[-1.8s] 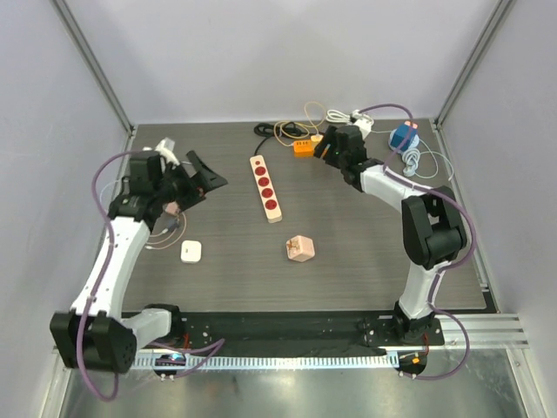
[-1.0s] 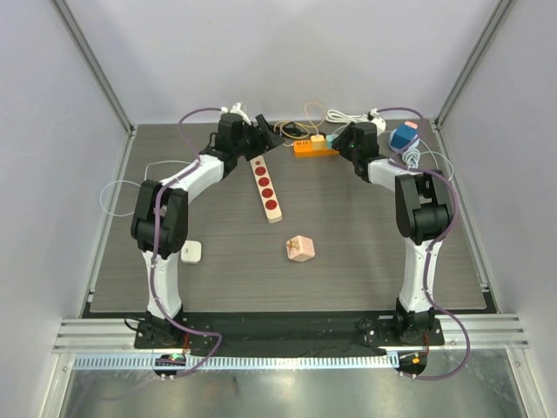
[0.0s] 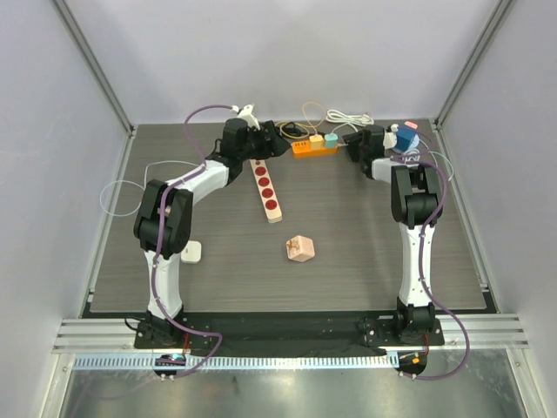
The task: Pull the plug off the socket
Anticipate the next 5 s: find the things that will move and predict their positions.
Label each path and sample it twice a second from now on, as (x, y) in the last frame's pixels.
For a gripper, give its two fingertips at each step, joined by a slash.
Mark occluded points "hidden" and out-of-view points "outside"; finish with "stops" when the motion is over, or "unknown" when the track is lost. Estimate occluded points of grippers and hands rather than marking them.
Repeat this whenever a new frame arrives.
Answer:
orange power strip: (314, 149) (313, 149) (312, 152) (312, 171) (311, 185) stops
yellow charger plug: (316, 141) (315, 142) (314, 145) (314, 165) (314, 178) hidden hidden hidden hidden hidden hidden
teal charger plug: (331, 140) (329, 140) (328, 144) (328, 161) (327, 174) stops
robot's left gripper: (272, 148)/(290, 145) (272, 149)/(290, 146) (271, 151)/(289, 147) (278, 152)/(295, 152) (295, 170)/(311, 181) (298, 177)/(315, 191) (306, 177)/(316, 186) (313, 182)/(318, 187) (307, 164)/(313, 168) (204, 154)/(211, 151) (174, 182)/(179, 176)
robot's right gripper: (343, 138)/(347, 147) (341, 140)/(343, 147) (335, 146)/(335, 147) (337, 168)/(337, 169) (336, 179)/(336, 180) stops

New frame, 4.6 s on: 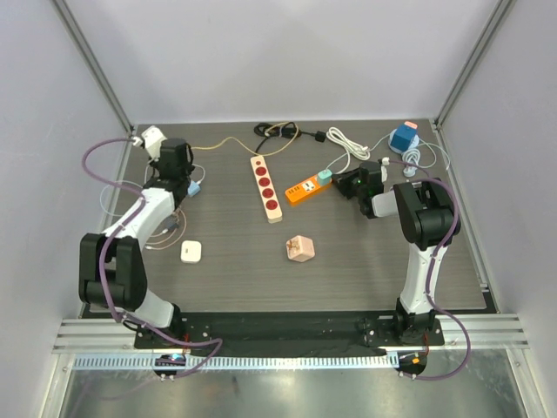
robot's left gripper: (176, 167)/(182, 162) (171, 189)/(177, 181) (183, 183)/(201, 168) (267, 152)/(292, 155) (310, 162)/(328, 174) (316, 173)/(330, 183) (321, 174)/(330, 181) (323, 175)/(329, 180) (316, 174)/(321, 177) (310, 168)/(316, 172) (207, 152)/(215, 149)

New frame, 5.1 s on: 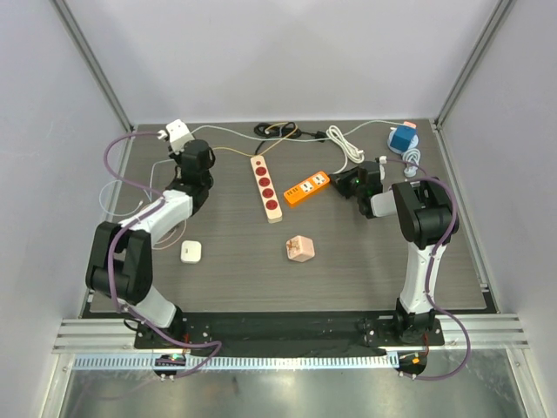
blue cube adapter: (403, 137) (403, 137) (403, 137) (403, 137) (403, 137) (403, 137) (403, 137) (403, 137) (403, 137) (393, 145) (365, 171)
pale blue round socket: (403, 141) (403, 141) (403, 141) (403, 141) (403, 141) (403, 141) (403, 141) (403, 141) (403, 141) (393, 149) (364, 173)
small pink plug: (410, 125) (410, 125) (410, 125) (410, 125) (410, 125) (410, 125) (410, 125) (410, 125) (410, 125) (399, 133) (367, 156)
robot's left gripper: (188, 154)/(194, 150) (168, 174)/(174, 170) (163, 180)/(184, 164) (213, 162)/(240, 154) (243, 158)/(270, 158) (246, 155)/(272, 156) (254, 156)/(277, 157) (256, 156)/(278, 158) (257, 156)/(279, 158) (259, 157)/(281, 159) (262, 157)/(285, 159)
robot's right gripper: (331, 178)/(331, 178) (331, 178)/(331, 178) (330, 177)/(331, 178) (324, 170)/(331, 180) (332, 150)/(352, 163) (401, 129)/(419, 152) (421, 154)/(433, 175) (411, 158)/(420, 173) (408, 161)/(417, 176) (408, 163)/(414, 174) (386, 183)/(392, 193)

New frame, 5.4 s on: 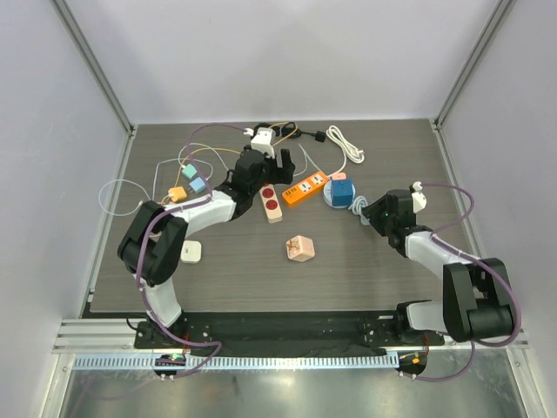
robot's left gripper: (271, 163)/(295, 166) (296, 166)/(322, 176) (329, 174)/(358, 185) (333, 186)/(360, 195) (335, 190)/(356, 198) (333, 190)/(350, 198) (323, 183)/(339, 191) (328, 184)/(343, 193) (323, 180)/(337, 189) (327, 189)/(342, 199) (334, 179)/(353, 195)
robot's right gripper: (365, 210)/(373, 219) (370, 172)/(389, 191) (389, 167)/(405, 186) (388, 169)/(404, 186) (382, 171)/(398, 188) (370, 172)/(384, 187) (360, 170)/(369, 182) (351, 176)/(361, 188) (350, 177)/(362, 189) (355, 171)/(368, 183) (360, 171)/(373, 183)

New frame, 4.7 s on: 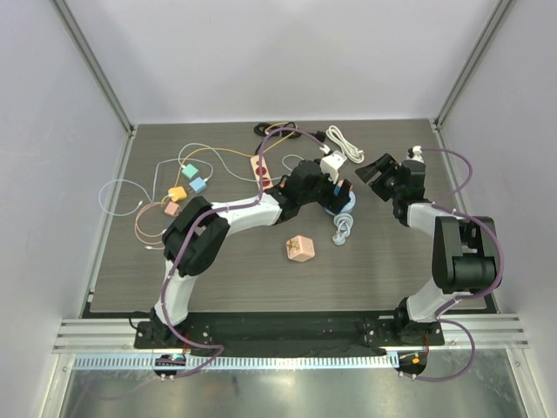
blue cube adapter: (335, 200) (335, 201) (336, 201) (328, 193) (330, 185) (336, 183) (340, 182) (338, 180) (337, 184) (336, 182) (337, 179)
pale blue round socket: (341, 200) (341, 200) (342, 200) (334, 192) (337, 183) (343, 181) (346, 180) (348, 178) (348, 182) (348, 179) (349, 175)
small pink plug: (342, 185) (342, 185) hidden hidden (343, 171) (344, 168) (345, 166) (344, 164) (343, 169) (344, 167) (345, 163)
robot's left gripper: (332, 185)/(350, 199) (332, 182)/(353, 197) (334, 190)/(348, 199) (324, 181)/(339, 189) (324, 174)/(340, 181) (333, 170)/(349, 177) (332, 171)/(347, 177) (329, 170)/(343, 173) (327, 184)/(340, 188) (331, 164)/(345, 165) (326, 168)/(342, 169)
robot's right gripper: (357, 171)/(371, 183) (360, 172)/(373, 184) (360, 171)/(373, 184) (359, 172)/(372, 186) (354, 174)/(364, 188) (350, 176)/(358, 187) (349, 178)/(352, 182) (352, 173)/(357, 177) (353, 190)/(357, 194) (356, 166)/(362, 170) (354, 168)/(362, 172)

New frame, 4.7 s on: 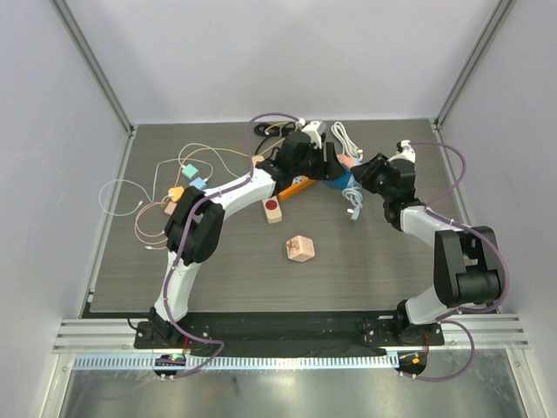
blue cube adapter: (336, 176) (338, 181) (337, 180) (337, 181) (311, 172) (261, 200) (222, 225) (213, 225) (202, 224) (199, 224) (213, 236)
pale blue round socket: (348, 173) (350, 177) (349, 179) (351, 183) (357, 187) (354, 186) (350, 184) stops
small pink plug: (345, 161) (346, 165) (344, 167) (347, 172) (353, 176) (350, 174) (346, 171) stops
robot's left gripper: (329, 168)/(343, 169) (327, 167)/(342, 169) (328, 172)/(340, 176) (324, 175)/(335, 178) (317, 158)/(334, 164) (231, 182)/(249, 180) (212, 217)/(231, 213) (204, 218)/(221, 212) (190, 220)/(206, 210) (180, 223)/(200, 208) (176, 210)/(201, 192)
robot's right gripper: (356, 169)/(362, 173) (356, 168)/(363, 171) (356, 179)/(360, 183) (353, 181)/(358, 185) (360, 185)/(367, 189) (359, 181)/(366, 185) (356, 181)/(362, 184) stops

